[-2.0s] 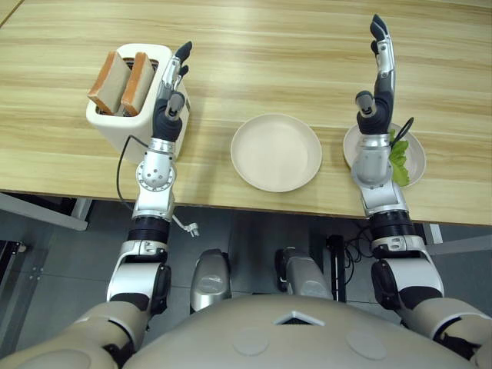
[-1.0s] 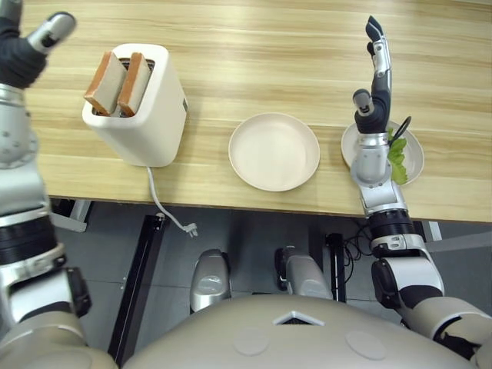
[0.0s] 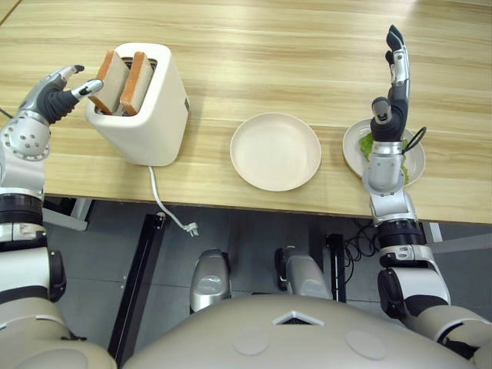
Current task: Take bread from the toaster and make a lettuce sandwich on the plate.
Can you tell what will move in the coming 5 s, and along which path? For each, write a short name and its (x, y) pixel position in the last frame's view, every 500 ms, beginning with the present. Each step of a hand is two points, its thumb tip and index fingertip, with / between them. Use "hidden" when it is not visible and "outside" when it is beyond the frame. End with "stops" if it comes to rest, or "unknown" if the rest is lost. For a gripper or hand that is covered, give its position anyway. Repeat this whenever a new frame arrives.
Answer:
slice of white bread: (115, 92) (115, 92) (115, 92) (105, 72) (101, 11) (242, 76) (270, 150) (274, 156) (277, 153) (286, 153) (283, 148)
green lettuce leaf: (386, 157) (386, 157) (386, 157) (386, 157) (386, 157) (389, 157) (389, 157) (389, 157) (389, 157) (400, 149) (408, 121)
glossy grey plate: (384, 153) (384, 153) (384, 153) (384, 153) (384, 153) (388, 155) (388, 155) (388, 155) (388, 155) (400, 152) (400, 152)
left robot hand: (102, 83)/(84, 68) (108, 83)/(88, 65) (104, 95)/(95, 80) (92, 63)/(84, 47) (83, 0)/(77, 0) (227, 54)/(227, 38) (261, 131)/(262, 123) (267, 138)/(268, 129) (271, 134)/(272, 125) (279, 133)/(281, 121) (258, 95)/(260, 88)
right robot hand: (379, 102)/(390, 32) (381, 101)/(391, 30) (379, 101)/(391, 30) (376, 101)/(388, 30) (376, 93)/(384, 25) (387, 79)/(394, 31) (376, 136)/(388, 98) (372, 155)/(387, 121) (373, 161)/(387, 128) (395, 156)/(393, 140) (407, 121)/(405, 101)

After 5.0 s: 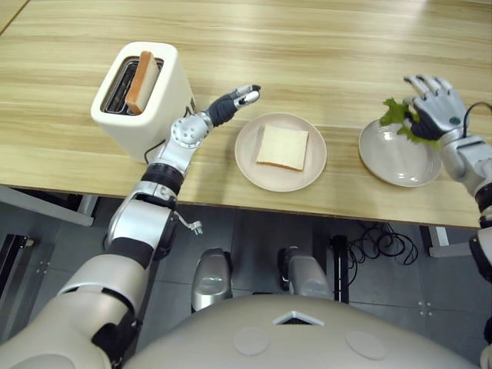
slice of white bread: (141, 91) (141, 91) (141, 91) (141, 91) (141, 91) (141, 91) (148, 87) (146, 87) (152, 81) (161, 27) (280, 113)
green lettuce leaf: (408, 121) (294, 112) (278, 127) (280, 138) (279, 138) (284, 138) stops
left robot hand: (258, 95)/(260, 88) (231, 43)/(239, 8) (127, 0)/(137, 0) outside outside (141, 86)/(108, 45) (151, 88)/(121, 49) (145, 89)/(131, 63) (153, 78)/(142, 59) (157, 2)/(146, 0) (278, 88)/(274, 80)
right robot hand: (407, 121)/(405, 101) (305, 118)/(299, 97) (285, 123)/(278, 109) (282, 153)/(274, 134) (278, 171)/(270, 133) (294, 151)/(285, 101) (321, 111)/(320, 36) (324, 108)/(327, 34) (323, 109)/(327, 36) (324, 108)/(328, 35) (337, 97)/(346, 17)

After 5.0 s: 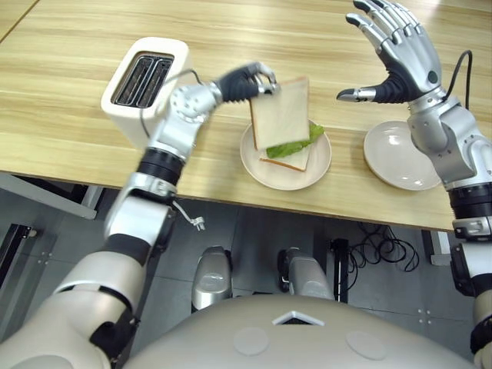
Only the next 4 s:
slice of white bread: (286, 148) (286, 148) (289, 149) (289, 151) (291, 149) (293, 144) (289, 140) (291, 119) (293, 98)
slice of white bread: (280, 113) (294, 143) (294, 145) (288, 148) (287, 146) (292, 141) (288, 138) (289, 116) (291, 95)
green lettuce leaf: (288, 138) (290, 138) (291, 138) (291, 138) (293, 135) (297, 129) (292, 127) (294, 106) (296, 86)
beige plate: (285, 151) (288, 151) (288, 151) (288, 151) (289, 149) (293, 144) (288, 141) (289, 119) (291, 98)
glossy grey plate: (405, 155) (407, 158) (407, 158) (407, 158) (407, 158) (412, 159) (405, 156) (410, 158) (414, 159)
left robot hand: (278, 88)/(274, 80) (294, 121)/(291, 115) (292, 125)/(286, 117) (282, 131)/(277, 124) (255, 0)/(250, 0) (221, 143)/(229, 133) (259, 191)/(266, 184) (263, 156)/(268, 147) (268, 121)/(269, 110)
right robot hand: (337, 97)/(346, 17) (321, 138)/(309, 73) (296, 192)/(278, 151) (288, 197)/(275, 159) (284, 188)/(275, 155) (301, 152)/(299, 129) (294, 206)/(287, 197) (301, 174)/(295, 164) (307, 141)/(303, 131)

